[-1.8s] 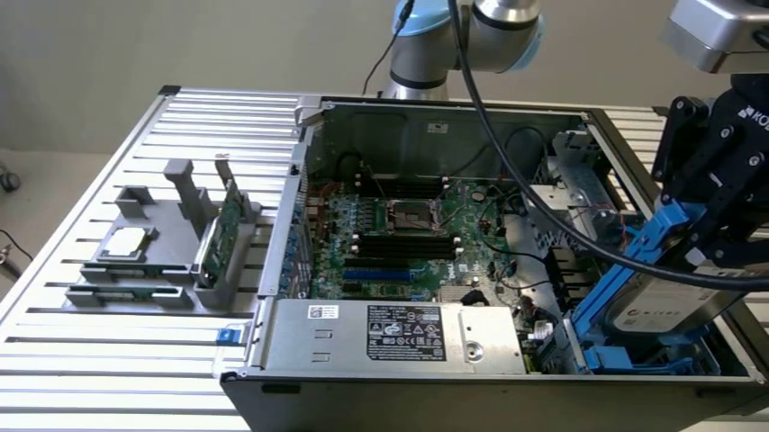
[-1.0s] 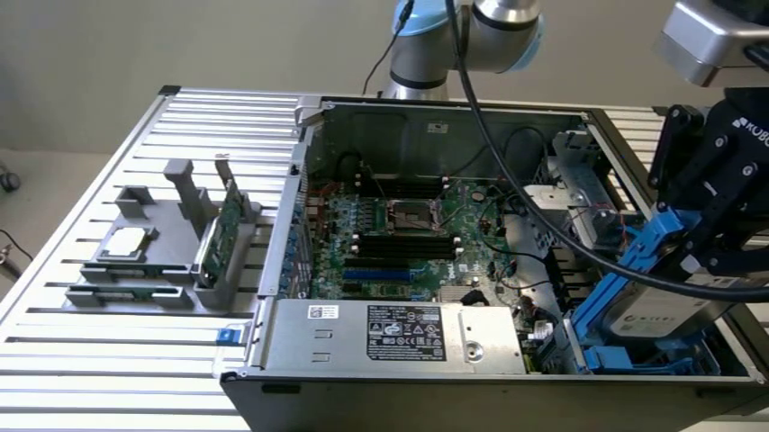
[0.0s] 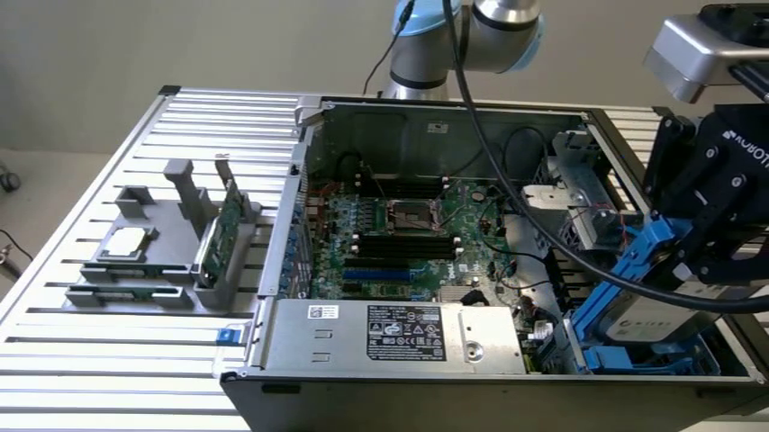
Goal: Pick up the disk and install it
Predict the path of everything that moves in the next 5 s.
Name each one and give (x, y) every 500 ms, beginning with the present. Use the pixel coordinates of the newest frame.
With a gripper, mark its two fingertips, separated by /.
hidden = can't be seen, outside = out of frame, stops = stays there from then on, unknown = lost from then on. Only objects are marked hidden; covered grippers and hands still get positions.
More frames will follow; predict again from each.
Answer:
disk in blue caddy: (645, 300) (641, 304) (637, 308) (634, 312) (630, 316) (626, 320) (622, 324) (615, 338) (610, 348) stops
black two-finger gripper: (655, 276)/(648, 257) (650, 281)/(642, 262) (644, 286)/(637, 267) (639, 291)/(632, 272) (634, 296)/(627, 277) (629, 301)/(622, 282) (625, 306)/(617, 287) (624, 312)/(611, 283) (624, 315)/(607, 280) (625, 315)/(608, 280) (621, 308)/(611, 287)

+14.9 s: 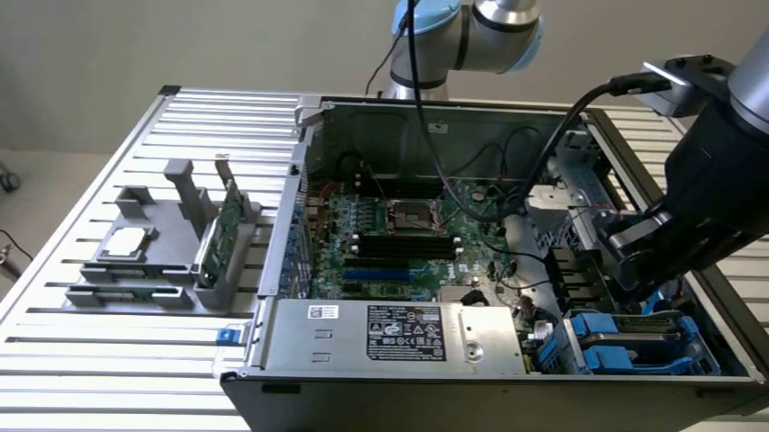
black two-finger gripper: (619, 298)/(625, 298) (621, 298)/(627, 299) (624, 299)/(630, 300) (626, 300)/(632, 301) (632, 296)/(638, 297) (641, 289)/(647, 291) (649, 283)/(655, 285) (658, 276)/(664, 278) (662, 275)/(668, 278) (665, 276)/(671, 278) (668, 276)/(674, 279)

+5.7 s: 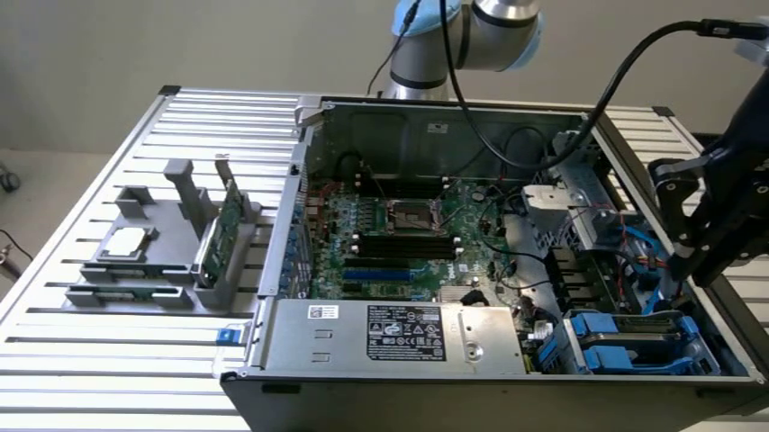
black two-finger gripper: (673, 277)/(679, 280) (671, 280)/(677, 283) (670, 283)/(676, 286) (668, 286)/(674, 289) (666, 288)/(672, 291) (663, 288)/(671, 291) (661, 287)/(670, 291) (658, 287)/(668, 292) (634, 275)/(685, 301) stops

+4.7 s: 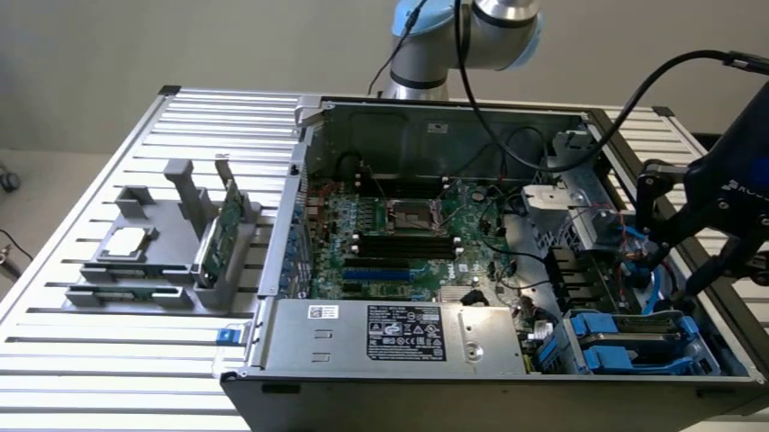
black two-finger gripper: (634, 274)/(685, 301) (633, 276)/(678, 304) (634, 280)/(675, 308) (638, 287)/(678, 312) (643, 293)/(683, 320) (646, 298)/(686, 326) (645, 300)/(685, 329) (644, 301)/(684, 332) (642, 303)/(681, 334) (642, 305)/(679, 335) (644, 307)/(673, 331)

